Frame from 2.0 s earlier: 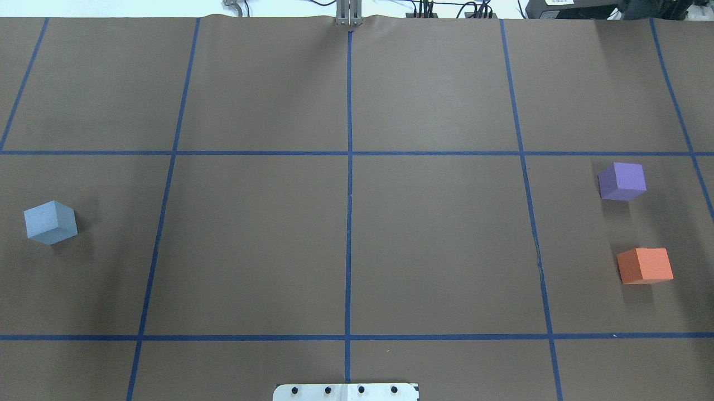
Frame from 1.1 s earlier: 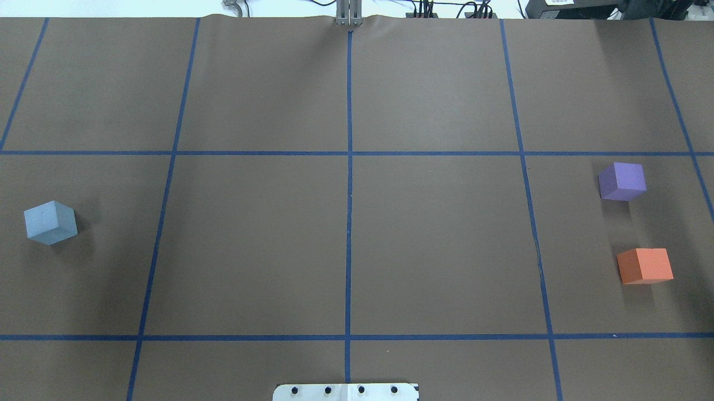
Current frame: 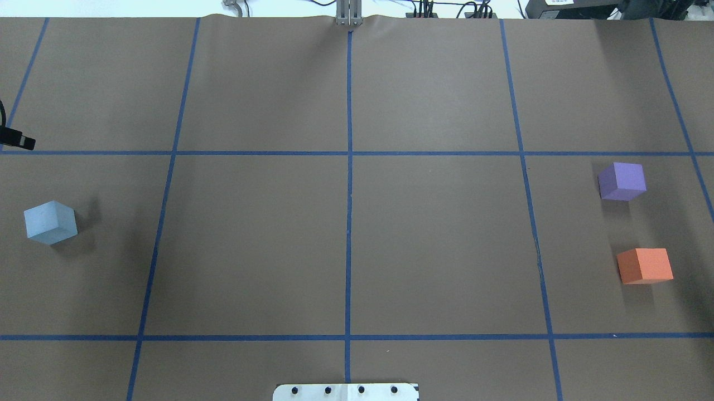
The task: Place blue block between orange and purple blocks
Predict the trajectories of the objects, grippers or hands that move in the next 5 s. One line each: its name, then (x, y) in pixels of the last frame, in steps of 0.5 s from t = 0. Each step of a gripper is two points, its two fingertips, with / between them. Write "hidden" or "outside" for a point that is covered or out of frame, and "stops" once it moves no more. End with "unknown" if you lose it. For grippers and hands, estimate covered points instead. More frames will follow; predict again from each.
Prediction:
light blue block: (50, 223) (50, 223) (50, 223) (50, 223) (51, 222) (97, 208) (165, 187) (232, 166) (280, 174) (322, 189) (340, 199)
robot's left gripper: outside/(27, 143) (12, 182)/(50, 174) (21, 220)/(62, 211) (18, 234)/(63, 227) (31, 228)/(72, 224) (42, 222)/(69, 221) (92, 186)/(119, 187) (211, 163)/(236, 166) (297, 176)/(322, 180) (324, 190)/(349, 194) (326, 198)/(357, 202)

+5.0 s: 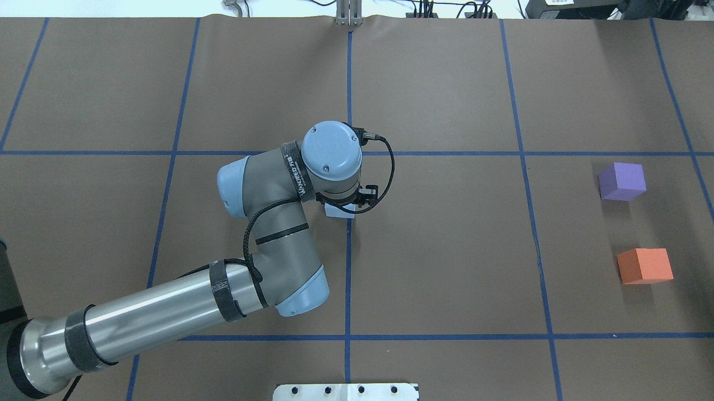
light blue block: (340, 199) (340, 199) (340, 199) (340, 199) (340, 199) (340, 199) (341, 199) (346, 199) (358, 190) (453, 140) (585, 139)
robot's left gripper: (326, 197)/(358, 201) (289, 155)/(333, 166) (141, 69)/(188, 90) outside/(7, 69) outside outside outside outside outside outside outside
robot's right gripper: outside outside (646, 102)/(686, 103) (488, 120)/(532, 124) (374, 161)/(421, 163) (319, 180)/(362, 183) (321, 194)/(362, 195) (328, 198)/(362, 199) (341, 189)/(366, 190) (432, 139)/(457, 139) (562, 131)/(588, 130)

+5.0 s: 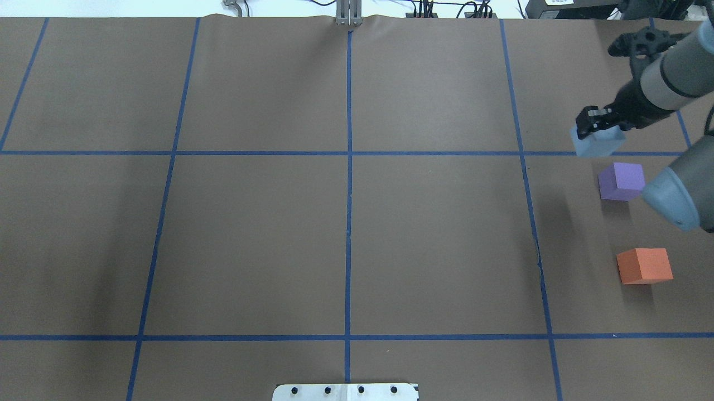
light blue block: (598, 139) (646, 175) (650, 200) (638, 211) (634, 217) (630, 221) stops
robot's right gripper: (571, 135)/(598, 133) (624, 168)/(652, 169) (630, 195)/(655, 197) (617, 208)/(642, 209) (614, 216)/(639, 216) (611, 220)/(636, 220) (610, 223)/(636, 222) (605, 220)/(643, 219) (614, 208)/(655, 206) (687, 186)/outside outside

